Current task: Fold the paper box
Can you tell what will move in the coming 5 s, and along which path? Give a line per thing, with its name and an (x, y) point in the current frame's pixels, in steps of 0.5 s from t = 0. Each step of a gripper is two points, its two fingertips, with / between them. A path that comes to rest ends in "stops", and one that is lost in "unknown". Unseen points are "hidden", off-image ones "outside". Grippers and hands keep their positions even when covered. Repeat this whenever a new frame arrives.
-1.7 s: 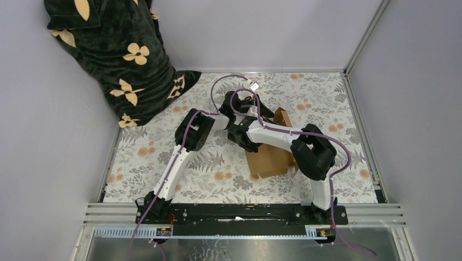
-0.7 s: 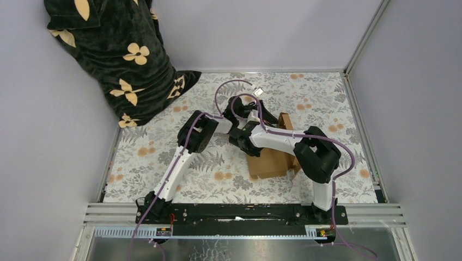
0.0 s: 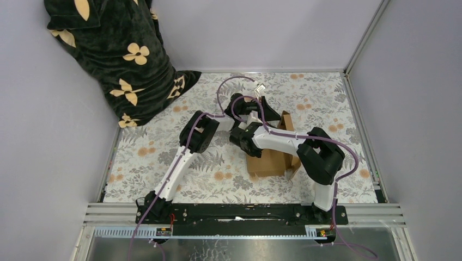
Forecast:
brown cardboard box: (271, 149) (272, 148) (272, 147) (272, 146) (270, 148) (268, 157) (259, 165) (252, 169) (251, 169) (246, 173) (243, 176)
robot's left gripper: (278, 113)/(279, 114) (280, 115)/(281, 116) (281, 114)/(282, 115) (283, 114)/(284, 115) (272, 119)/(273, 119) (257, 113)/(258, 113) (256, 115)/(257, 115) (252, 121)/(253, 121) (250, 128)/(251, 129) (248, 131)/(250, 133) (247, 134)/(248, 135)
robot's right gripper: (288, 132)/(288, 132) (290, 132)/(290, 132) (292, 132)/(292, 132) (291, 132)/(291, 132) (287, 133)/(287, 133) (267, 142)/(267, 142) (262, 145)/(262, 145) (262, 148)/(262, 148) stops

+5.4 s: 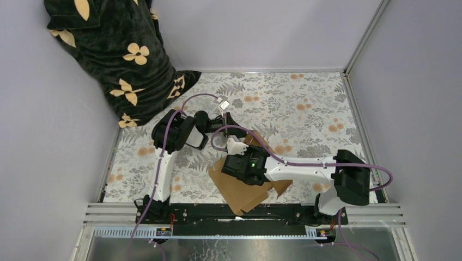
robot's left gripper: (246, 129)/(248, 131) (247, 131)/(247, 132) (247, 133)/(247, 134) (247, 134)/(247, 134) (246, 133)/(246, 134) (245, 135)/(245, 137) (248, 134)/(248, 136) (249, 133)/(249, 136) (248, 133)/(248, 136) (248, 135)/(248, 138) (250, 139)/(250, 141)

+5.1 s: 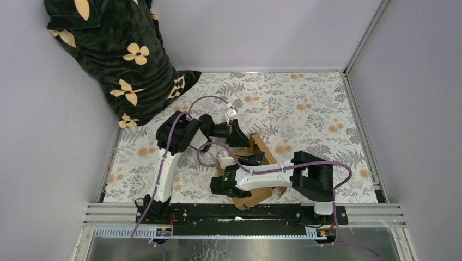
robot's left gripper: (251, 139)/(251, 142) (253, 139)/(253, 142) (255, 138)/(255, 141) (257, 138)/(258, 141) (260, 139)/(261, 140) (262, 138)/(263, 140) (262, 138)/(263, 140) (261, 139)/(263, 140) (261, 139)/(263, 140) (261, 135)/(262, 136) (254, 138)/(256, 139)
robot's right gripper: (263, 152)/(263, 152) (262, 152)/(262, 152) (262, 152)/(262, 152) (261, 152)/(261, 152) (263, 152)/(263, 152) (265, 153)/(265, 153) (265, 153)/(265, 153) (267, 153)/(267, 153) (271, 152)/(271, 152) (272, 151)/(272, 151) (264, 165)/(268, 164)

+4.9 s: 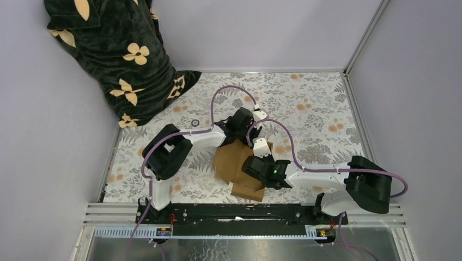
brown cardboard box: (243, 167) (267, 159) (269, 161) (271, 164) (270, 169) (268, 174) (268, 175) (269, 175) (268, 174) (266, 173) (270, 171)
robot's left gripper: (254, 138)/(256, 139) (257, 138)/(258, 138) (258, 138)/(258, 138) (259, 141)/(259, 141) (259, 148)/(259, 148) (257, 148)/(257, 148) (258, 147)/(258, 147) (259, 146)/(259, 146) (262, 146)/(262, 148) (265, 145)/(266, 147) (267, 145)/(267, 145)
robot's right gripper: (265, 164)/(267, 163) (263, 163)/(273, 162) (270, 160)/(282, 161) (277, 157)/(289, 158) (284, 149)/(297, 151) (283, 151)/(296, 153) stops

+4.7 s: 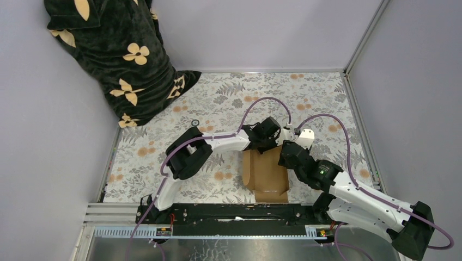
brown cardboard box: (266, 172) (272, 171) (275, 171) (274, 169) (268, 159) (265, 152) (260, 149) (254, 144) (251, 142) stops
robot's left gripper: (266, 145)/(267, 147) (266, 145)/(266, 145) (261, 143)/(261, 143) (259, 141)/(259, 141) (253, 135)/(254, 137) (247, 128)/(249, 131) (238, 130)/(241, 131) (227, 130)/(229, 131) stops
robot's right gripper: (281, 154)/(294, 155) (281, 154)/(293, 155) (281, 154)/(293, 155) (281, 154)/(293, 155) (281, 154)/(293, 155) (279, 150)/(294, 152) (282, 153)/(291, 156) (282, 158)/(288, 161) (278, 159)/(283, 162) (275, 154)/(280, 157) (273, 151)/(278, 154)

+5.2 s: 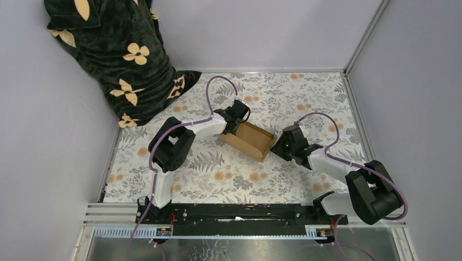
robot's right gripper: (272, 149)/(277, 152) (270, 147)/(275, 150) (268, 144)/(273, 147) (266, 143)/(271, 147) (266, 142)/(270, 145) (264, 143)/(268, 145) (264, 143)/(268, 145) (265, 144)/(268, 145) (267, 144)/(269, 145) (273, 145)/(275, 145) (276, 146)/(278, 146)

